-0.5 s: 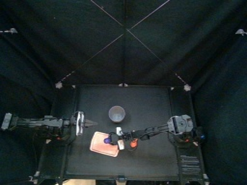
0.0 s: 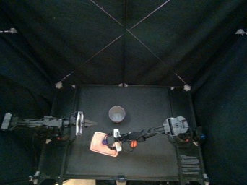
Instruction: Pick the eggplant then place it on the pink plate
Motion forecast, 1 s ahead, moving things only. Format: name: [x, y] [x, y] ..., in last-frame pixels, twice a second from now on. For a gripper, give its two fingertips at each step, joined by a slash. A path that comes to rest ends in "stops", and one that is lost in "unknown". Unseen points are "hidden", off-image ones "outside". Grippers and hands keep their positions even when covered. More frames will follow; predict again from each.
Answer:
right gripper: [106, 144]/[106, 137] [117, 136]/[115, 123] [133, 134]/[132, 122]

